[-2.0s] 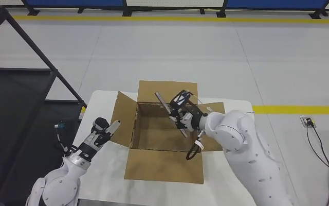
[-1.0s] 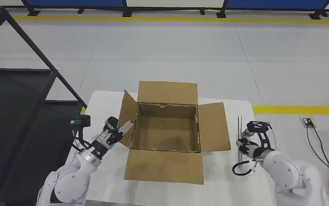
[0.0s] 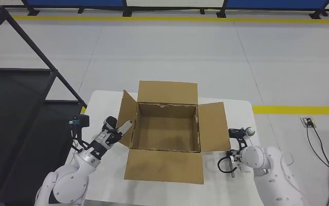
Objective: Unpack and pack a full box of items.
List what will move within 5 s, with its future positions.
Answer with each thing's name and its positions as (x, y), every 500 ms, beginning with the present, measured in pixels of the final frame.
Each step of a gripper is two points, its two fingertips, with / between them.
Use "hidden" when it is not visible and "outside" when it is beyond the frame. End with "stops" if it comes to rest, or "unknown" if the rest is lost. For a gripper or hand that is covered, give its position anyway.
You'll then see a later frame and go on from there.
cardboard box: (166, 130) (166, 130) (166, 130) (164, 130) (157, 131) stops
robot's left gripper: (113, 119)/(131, 123) (112, 120)/(130, 123) (113, 121)/(131, 126) (108, 123)/(126, 128) (107, 125)/(125, 130) (107, 125)/(124, 130) (104, 124)/(122, 129) (99, 120)/(115, 122) (98, 120)/(114, 123) (97, 121)/(113, 124) (94, 121)/(110, 123)
robot's right gripper: (226, 154)/(230, 155) (221, 148)/(235, 149) (225, 126)/(242, 124) (216, 125)/(224, 122) (211, 126)/(222, 123) (216, 126)/(239, 120) (220, 136)/(246, 127) (224, 163)/(251, 152) (219, 159)/(238, 153) (223, 155)/(235, 153) (224, 155)/(232, 153)

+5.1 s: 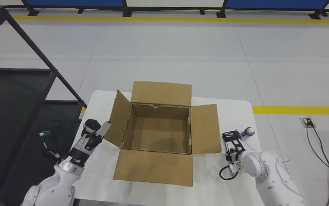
metal rod with black band: (229, 156) (232, 146) (224, 114) (175, 114) (165, 126) (160, 134) (163, 136) stops
robot's left gripper: (94, 121)/(110, 123) (92, 121)/(108, 122) (86, 120)/(98, 121) (67, 126)/(76, 125) (59, 129)/(66, 127) (56, 131)/(63, 129) (55, 131)/(62, 129) (56, 130)/(63, 128) (64, 127)/(72, 125) (69, 126)/(78, 125) (75, 126)/(85, 125)
robot's right gripper: (224, 155)/(232, 153) (232, 145)/(232, 145) (222, 114)/(223, 114) (174, 114)/(175, 114) (159, 128)/(159, 128) (159, 134)/(160, 133) (161, 136)/(162, 135) (158, 137)/(164, 129) (154, 134)/(159, 126) (168, 131)/(181, 117) (232, 128)/(266, 124)

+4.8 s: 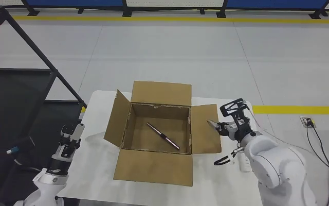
white squeeze bottle: (244, 159) (244, 159) (244, 159) (243, 144) (223, 131) (175, 126) (165, 127) (165, 128) stops
robot's left gripper: (72, 126)/(82, 126) (81, 123)/(93, 124) (85, 122)/(97, 122) (82, 123)/(94, 123) (77, 125)/(88, 125) (64, 132)/(72, 131) (63, 132)/(70, 131) (60, 132)/(66, 131) (62, 131)/(69, 129) (69, 127)/(77, 126) (73, 125)/(82, 124)
robot's right gripper: (206, 123)/(237, 109) (239, 146)/(270, 145) (237, 160)/(264, 158) (243, 156)/(248, 156) (226, 123)/(231, 121) (167, 129)/(171, 125) (162, 129)/(165, 126) (165, 131)/(169, 127) (161, 130)/(169, 121) (159, 126)/(169, 113) (215, 111)/(247, 103)

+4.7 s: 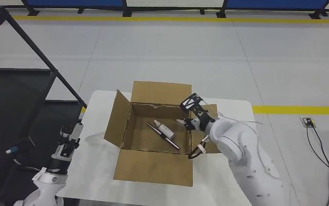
purple spray can: hidden hidden (239, 131) (220, 124) (201, 117) (180, 119) (158, 127) (147, 132) (146, 137) stops
robot's left gripper: (72, 126)/(81, 125) (73, 124)/(83, 123) (76, 123)/(86, 121) (76, 122)/(86, 120) (74, 122)/(84, 120) (61, 129)/(68, 126) (64, 127)/(72, 124) (60, 131)/(66, 128) (58, 132)/(64, 129) (58, 133)/(63, 130) (62, 131)/(67, 129)
robot's right gripper: (175, 122)/(196, 106) (231, 114)/(263, 113) (238, 127)/(267, 131) (241, 130)/(256, 133) (223, 108)/(230, 107) (174, 111)/(181, 106) (154, 128)/(160, 121) (140, 134)/(145, 128) (144, 136)/(149, 131) (138, 141)/(151, 126) (121, 124)/(145, 102)

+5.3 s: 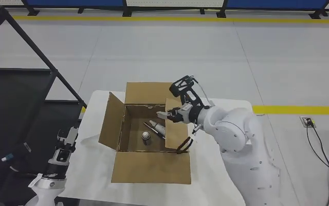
robot's left gripper: (69, 130)/(75, 129) (89, 124)/(101, 123) (105, 124)/(120, 123) (112, 124)/(127, 124) (116, 125)/(132, 126) (120, 127)/(136, 128) (124, 129)/(140, 128) (126, 130)/(141, 127) (125, 130)/(141, 127) (101, 128)/(113, 127) (91, 158)/(94, 160)
robot's right gripper: (156, 115)/(182, 97) (180, 114)/(205, 102) (184, 127)/(200, 126) (180, 136)/(190, 134) (178, 146)/(186, 139) (176, 132)/(185, 127) (164, 125)/(172, 127) (155, 124)/(166, 129) (153, 127)/(165, 131) (156, 116)/(165, 119) (160, 110)/(169, 116)

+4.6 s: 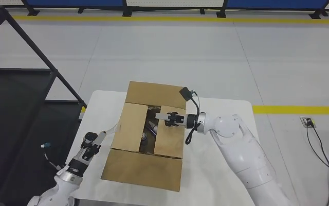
robot's left gripper: (94, 134)/(105, 133) (95, 161)/(95, 163) (109, 168)/(109, 175) (108, 154)/(101, 159) (109, 140)/(107, 141) (113, 134)/(115, 133) (120, 128)/(129, 125) (126, 124)/(137, 121) (127, 123)/(141, 121) (129, 123)/(143, 121) (112, 120)/(123, 114)
robot's right gripper: (156, 115)/(166, 119) (164, 106)/(172, 113) (176, 88)/(185, 100) (182, 87)/(192, 101) (180, 88)/(183, 104) (184, 80)/(183, 94) (180, 89)/(180, 98) (174, 103)/(181, 119) (171, 108)/(177, 126) (170, 110)/(175, 127) (171, 113)/(176, 128)

